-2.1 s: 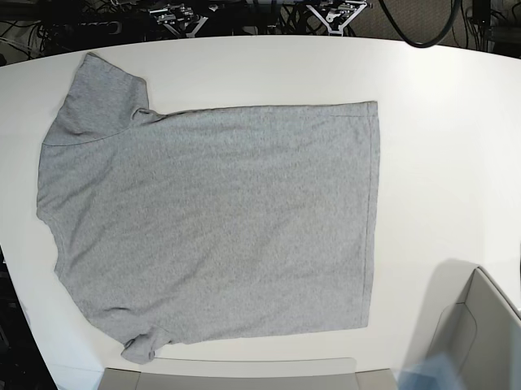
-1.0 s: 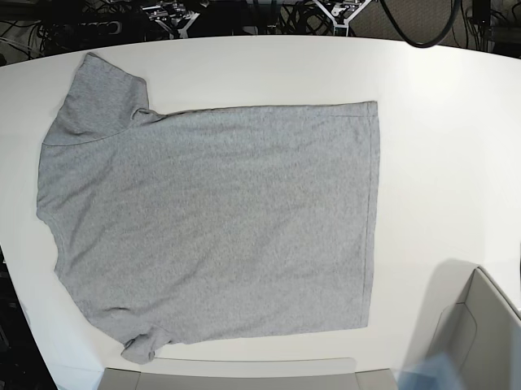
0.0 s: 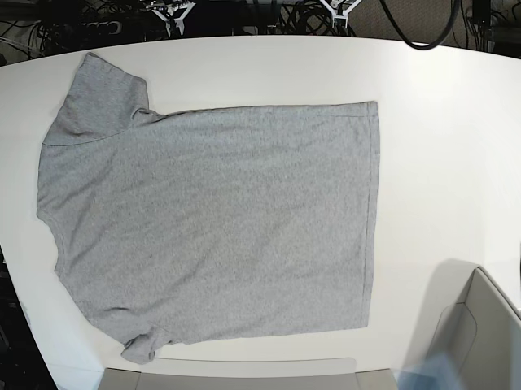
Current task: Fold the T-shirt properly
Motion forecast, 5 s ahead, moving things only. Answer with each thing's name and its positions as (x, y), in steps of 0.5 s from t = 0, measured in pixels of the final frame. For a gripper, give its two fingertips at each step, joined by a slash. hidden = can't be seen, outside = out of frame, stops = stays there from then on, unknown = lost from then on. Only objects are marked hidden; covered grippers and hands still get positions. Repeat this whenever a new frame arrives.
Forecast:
robot's left gripper: outside outside outside (369, 11)/(368, 11) (377, 38)/(373, 38) (366, 85)/(362, 84) (344, 97)/(340, 96) stops
robot's right gripper: (179, 4)/(179, 5) (169, 4)/(168, 4) outside outside (130, 53)/(127, 53) (92, 81)/(79, 76) (71, 84)/(56, 80) (69, 82)/(56, 75) (74, 80)/(61, 73) (84, 61)/(68, 56) (60, 52)/(44, 46)

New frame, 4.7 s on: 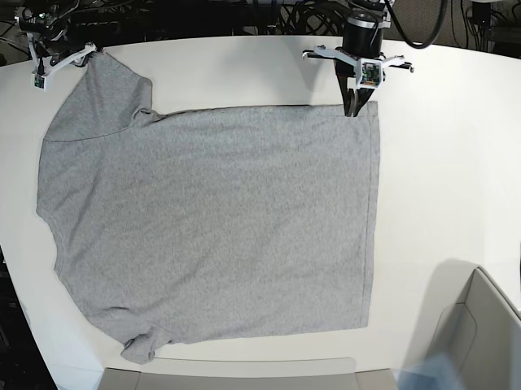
robot's left gripper: (345, 101)/(340, 101) (338, 99)/(334, 98) (329, 95)/(325, 94) (334, 93)/(330, 91) (334, 84)/(330, 83) (334, 86)/(330, 84) (334, 85)/(330, 84) (335, 86)/(331, 84) (338, 92)/(332, 90) (369, 119)/(358, 120) (382, 113)/(372, 116)
robot's right gripper: (85, 60)/(69, 55) (54, 64)/(38, 57) (50, 83)/(36, 77) (95, 104)/(76, 102) (117, 79)/(101, 76) (89, 62)/(75, 56) (87, 74)/(72, 68) (113, 88)/(98, 84) (106, 84)/(105, 84) stops

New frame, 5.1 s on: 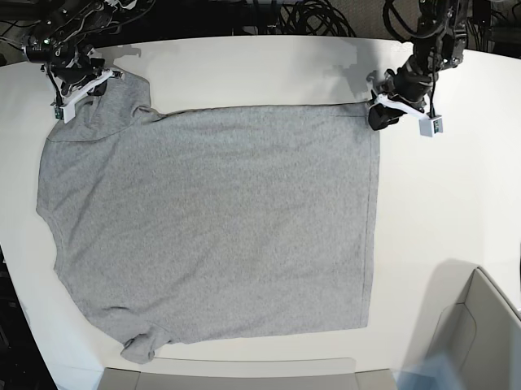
grey T-shirt: (202, 217) (195, 204) (197, 187) (198, 185) (197, 195) (197, 206) (196, 218) (198, 221) (199, 224) stops
robot's left gripper: (380, 111)/(370, 114) (350, 107)/(348, 107) (356, 88)/(354, 88) (369, 89)/(367, 90) (365, 110)/(364, 111) (371, 139)/(370, 140) (370, 166)/(369, 166) (362, 176)/(361, 177) (368, 187)/(367, 188) (370, 194)/(369, 195) (372, 192)/(367, 196)
robot's right gripper: (103, 82)/(101, 82) (81, 58)/(80, 58) (53, 66)/(51, 65) (35, 80)/(33, 79) (31, 111)/(29, 111) (44, 156)/(42, 156) (57, 179)/(55, 179) (75, 202)/(74, 202) (90, 217)/(88, 217) (95, 231)/(93, 231) (97, 235)/(79, 237)

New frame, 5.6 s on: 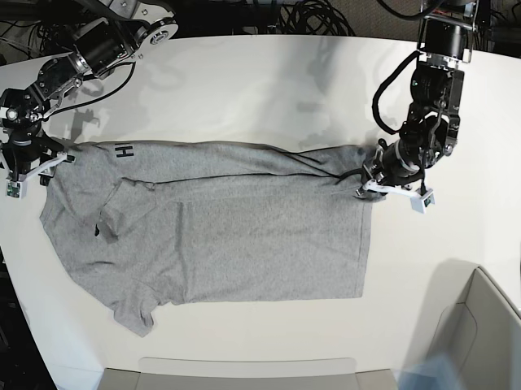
grey T-shirt: (200, 225) (200, 225) (201, 225) (201, 225) (201, 225) (201, 225) (201, 225) (201, 225) (201, 225) (199, 225) (223, 208)
robot's left gripper: (367, 178)/(361, 182) (366, 169)/(361, 173) (369, 175)/(361, 180) (372, 160)/(363, 166) (373, 151)/(365, 156) (381, 146)/(371, 152) (377, 156)/(367, 162) (382, 147)/(372, 153) (362, 152)/(358, 154) (375, 148)/(374, 149) (390, 116)/(389, 117)
robot's right gripper: (43, 178)/(25, 173) (55, 158)/(40, 154) (61, 165)/(47, 161) (59, 165)/(45, 161) (59, 165)/(45, 161) (59, 165)/(44, 161) (59, 164)/(44, 161) (59, 165)/(44, 161) (53, 163)/(49, 162) (41, 162)/(38, 161) (51, 158)/(48, 158)

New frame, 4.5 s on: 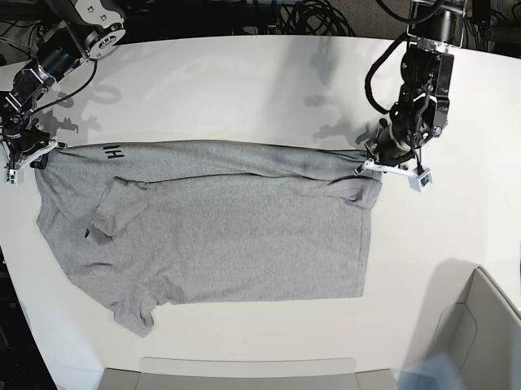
grey T-shirt: (199, 225) (223, 208) (247, 192) (253, 182) (253, 173) (253, 165) (251, 163) (249, 161) stops
robot's left gripper: (375, 148)/(374, 149) (390, 116)/(389, 117) (424, 91)/(423, 92) (441, 81)/(440, 82) (449, 78)/(448, 79) (452, 81)/(439, 85) (462, 78)/(449, 83) (450, 124)/(436, 129) (419, 165)/(403, 167) (404, 164)/(388, 166) (405, 162)/(389, 163)
robot's right gripper: (41, 162)/(38, 161) (51, 158)/(48, 158) (81, 142)/(78, 142) (86, 122)/(82, 122) (85, 101)/(81, 101) (78, 102)/(64, 101) (69, 109)/(48, 108) (53, 195)/(29, 193) (153, 239)/(132, 247) (135, 228)/(115, 229) (143, 178)/(123, 184)

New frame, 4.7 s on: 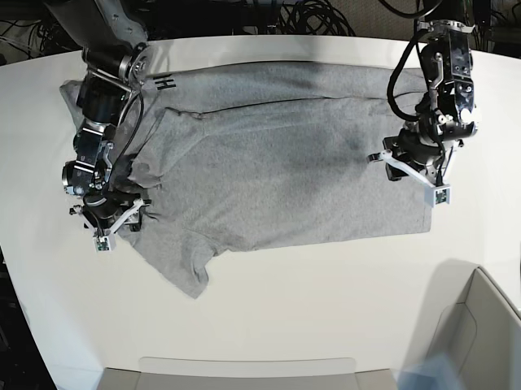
robot's left gripper: (404, 163)/(388, 164) (405, 164)/(389, 165) (405, 162)/(389, 164) (402, 161)/(386, 163) (402, 161)/(386, 163) (402, 161)/(386, 163) (401, 162)/(385, 163) (401, 161)/(385, 163) (398, 160)/(382, 162) (436, 203)/(417, 211) (454, 219)/(436, 225)
robot's right gripper: (135, 215)/(115, 216) (140, 181)/(119, 188) (131, 247)/(110, 253) (157, 251)/(140, 252) (160, 240)/(145, 236) (161, 240)/(146, 237) (138, 252)/(121, 249) (142, 244)/(126, 238) (171, 246)/(156, 241) (167, 245)/(152, 241) (166, 245)/(151, 241)

